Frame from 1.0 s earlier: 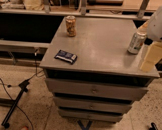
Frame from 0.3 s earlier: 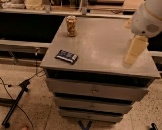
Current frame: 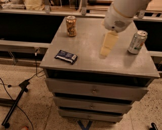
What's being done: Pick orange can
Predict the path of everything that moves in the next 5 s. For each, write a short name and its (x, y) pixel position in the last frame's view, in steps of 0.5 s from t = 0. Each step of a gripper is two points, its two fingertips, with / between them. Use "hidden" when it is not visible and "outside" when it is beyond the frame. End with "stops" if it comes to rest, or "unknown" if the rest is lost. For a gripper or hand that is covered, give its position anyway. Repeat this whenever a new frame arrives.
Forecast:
robot gripper with yellow fingers: (103, 57)/(102, 24) (89, 54)/(88, 23) (86, 53)/(85, 24) (80, 46)/(83, 17) (75, 39)/(81, 14) (71, 33)/(78, 12) (67, 30)/(76, 11) (63, 28)/(73, 11) (60, 27)/(71, 12) (61, 27)/(68, 16) (64, 25)/(68, 19)

